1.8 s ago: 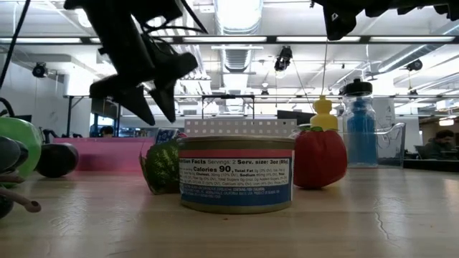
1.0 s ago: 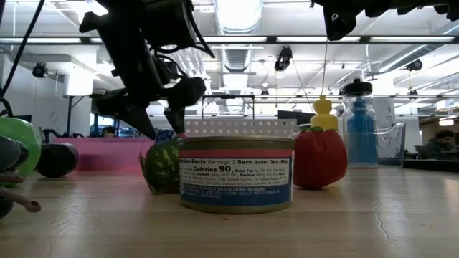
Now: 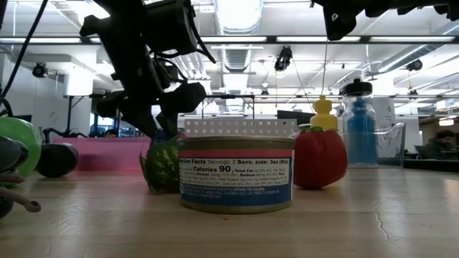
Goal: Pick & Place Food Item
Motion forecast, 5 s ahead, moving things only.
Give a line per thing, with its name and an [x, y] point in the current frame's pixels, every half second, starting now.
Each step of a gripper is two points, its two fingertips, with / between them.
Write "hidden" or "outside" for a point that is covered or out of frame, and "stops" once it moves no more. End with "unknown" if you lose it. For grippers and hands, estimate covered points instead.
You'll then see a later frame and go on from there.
small blue-labeled tin can: [171, 150] [171, 150] [171, 147] [171, 127] [152, 101] [137, 117] [136, 140] [128, 153] stops
robot's left gripper: [160, 139]/[175, 138] [161, 138]/[174, 138] [163, 134]/[175, 134] [166, 115]/[177, 114] [146, 89]/[156, 89] [134, 107]/[144, 110] [134, 127]/[144, 131] [131, 133]/[145, 139] [130, 133]/[151, 141] [134, 124]/[156, 128] [140, 96]/[154, 94]

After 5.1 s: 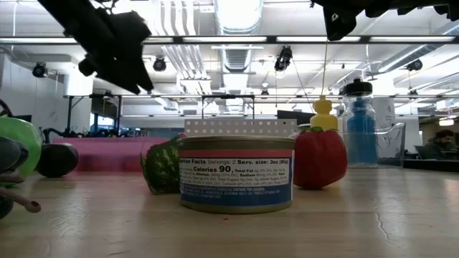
robot's left gripper: [140, 91]/[151, 88] [139, 77]/[143, 74] [136, 78]/[137, 76] [133, 66]/[133, 65] stops
robot's right gripper: outside outside outside outside [306, 19]/[306, 19] [310, 18]/[310, 18] [295, 8]/[295, 8] outside outside outside outside

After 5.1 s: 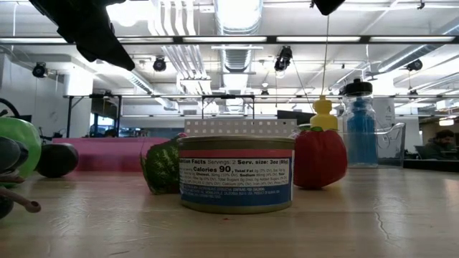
robot's right gripper: outside outside/[283, 1] outside/[280, 5] outside/[279, 6] outside/[277, 5] [306, 81]/[285, 92] [308, 127]/[294, 127] [317, 145]/[303, 142] [315, 131]/[301, 130] [319, 139]/[305, 137] [323, 151]/[311, 148]

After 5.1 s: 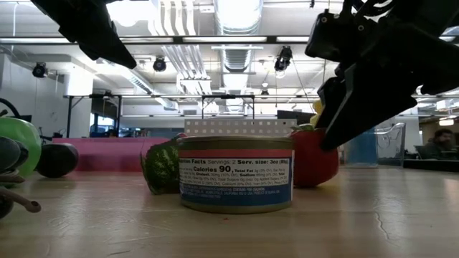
red bell pepper: [310, 157] [307, 157] [289, 155] [262, 154] [270, 156] stops
robot's right gripper: [321, 151]/[310, 149] [320, 154]/[309, 151] [321, 171]/[311, 164] [310, 157]/[301, 153] [304, 150]/[297, 147] [304, 149]/[297, 147] [304, 149]/[297, 147] [304, 149]/[296, 147] [283, 134]/[278, 131] [275, 132]/[261, 133] [272, 138]/[253, 135]

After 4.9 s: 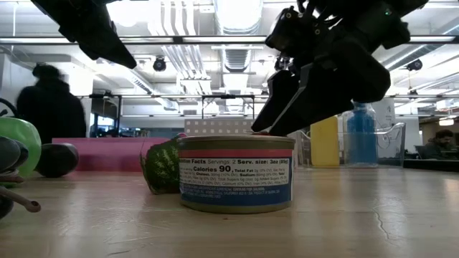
red bell pepper: [270, 157] [271, 156] [269, 156] [264, 151] [257, 145] [240, 97] [232, 39] [232, 52] [238, 77] [245, 102] [248, 126]
robot's right gripper: [270, 138]/[253, 133] [274, 167]/[251, 157] [269, 175]/[247, 164] [262, 170]/[251, 166] [248, 157]/[243, 156] [232, 109]/[231, 116] [219, 46]/[224, 56] [215, 54]/[226, 61] [235, 78]/[249, 83] [235, 106]/[249, 108] [232, 130]/[247, 130]

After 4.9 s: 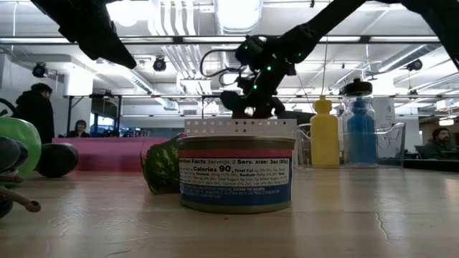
red bell pepper: [249, 125] [247, 130] [247, 136] [247, 141] hidden hidden hidden hidden hidden hidden hidden
robot's right gripper: [234, 127]/[248, 128] [231, 131]/[246, 131] [231, 131]/[246, 131] [229, 131]/[247, 131] [232, 107]/[251, 110] [216, 50]/[234, 62] [218, 2]/[228, 27] [249, 34]/[253, 63] [259, 72]/[249, 106] [244, 94]/[233, 115] [244, 103]/[238, 117]

